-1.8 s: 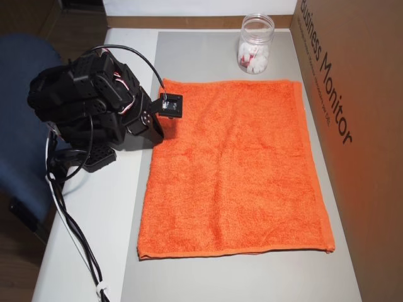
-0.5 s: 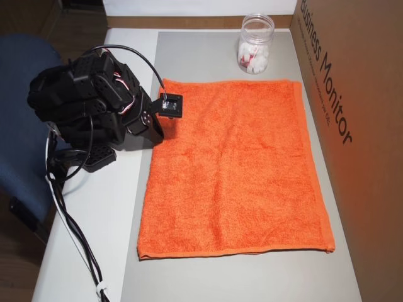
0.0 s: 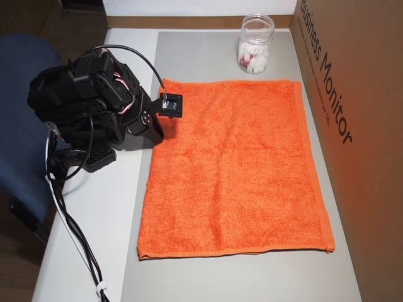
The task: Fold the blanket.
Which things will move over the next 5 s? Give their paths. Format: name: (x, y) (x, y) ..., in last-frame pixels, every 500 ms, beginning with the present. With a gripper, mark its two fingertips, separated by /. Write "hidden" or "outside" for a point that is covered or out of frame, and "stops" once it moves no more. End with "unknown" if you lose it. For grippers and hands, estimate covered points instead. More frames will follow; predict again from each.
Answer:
black robot gripper: (160, 142)/(162, 139) (161, 142)/(163, 138) (166, 125)/(168, 121) (167, 123)/(169, 119) (165, 126)/(168, 122) (155, 140)/(161, 137) (131, 172)/(145, 169) (107, 204)/(128, 200) (112, 224)/(133, 219) (124, 241)/(144, 235) (132, 252)/(151, 245)

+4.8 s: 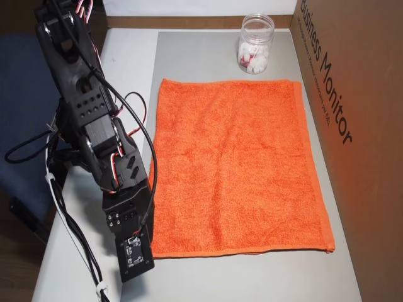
orange towel: (232, 171) (232, 171) (232, 171) (232, 171) (233, 171) (232, 172) (229, 175) (229, 176) (235, 173) (242, 169) (249, 164)
black robot gripper: (131, 251)/(150, 245) (134, 253)/(152, 246) (138, 255)/(154, 248) (146, 254)/(154, 251) (146, 252)/(151, 250) (143, 245)/(148, 243) (138, 232)/(144, 229) (145, 216)/(151, 213) (168, 189)/(176, 184) (193, 157)/(201, 150) (222, 142)/(227, 134)

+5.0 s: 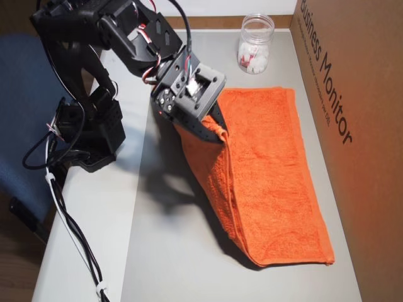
orange towel: (249, 164) (252, 159) (254, 154) (258, 148) (258, 144) (258, 143) (258, 144) (258, 146) stops
black robot gripper: (222, 142)/(227, 134) (238, 111)/(242, 103) (254, 80)/(257, 71) (273, 64)/(274, 55) (279, 59)/(280, 52) (274, 64)/(275, 57) (279, 68)/(280, 62) (279, 78)/(280, 72) (279, 90)/(280, 84) (277, 90)/(277, 84) (275, 87)/(273, 80)

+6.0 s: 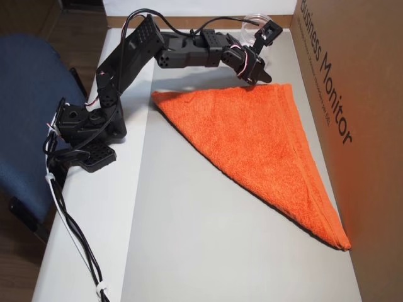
orange towel: (259, 147) (259, 147) (259, 147) (259, 147) (259, 147) (259, 147) (259, 147) (260, 147) (262, 147) (266, 147) (268, 147)
black robot gripper: (271, 81)/(266, 71) (271, 76)/(266, 67) (270, 71)/(265, 63) (251, 81)/(248, 74) (219, 106)/(218, 100) (194, 124)/(194, 118) (180, 134)/(181, 128) (176, 139)/(177, 133) (189, 137)/(189, 131) (193, 132)/(193, 126) (194, 119)/(194, 114)

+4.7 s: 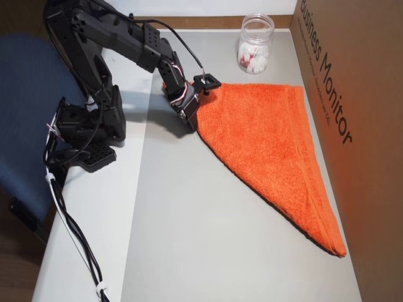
orange towel: (268, 147) (268, 147) (268, 147) (268, 147) (268, 147) (268, 147) (268, 147) (268, 147) (268, 147) (265, 145) (259, 142)
black robot gripper: (195, 130)/(195, 125) (192, 114)/(192, 109) (184, 109)/(177, 107) (179, 102)/(171, 101) (176, 92)/(167, 93) (174, 87)/(165, 88) (174, 91)/(164, 92) (181, 92)/(166, 93) (178, 88)/(167, 89) (174, 83)/(165, 83) (169, 76)/(161, 76)

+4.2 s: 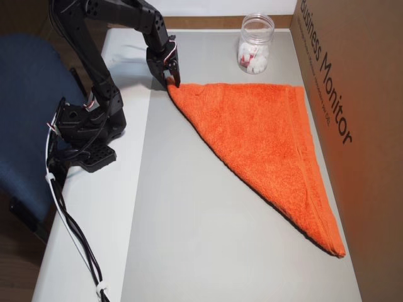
orange towel: (268, 147) (263, 144) (257, 141) (250, 136) (241, 130) (241, 128) (242, 126) (245, 126) (247, 129) (251, 132) (254, 141)
black robot gripper: (178, 87)/(167, 87) (172, 80)/(163, 80) (167, 74)/(160, 73) (162, 61)/(157, 60) (157, 45)/(154, 42) (169, 31)/(167, 25) (188, 14)/(187, 9) (212, 13)/(211, 7) (235, 19)/(235, 12) (259, 31)/(259, 25) (280, 78)/(281, 71)

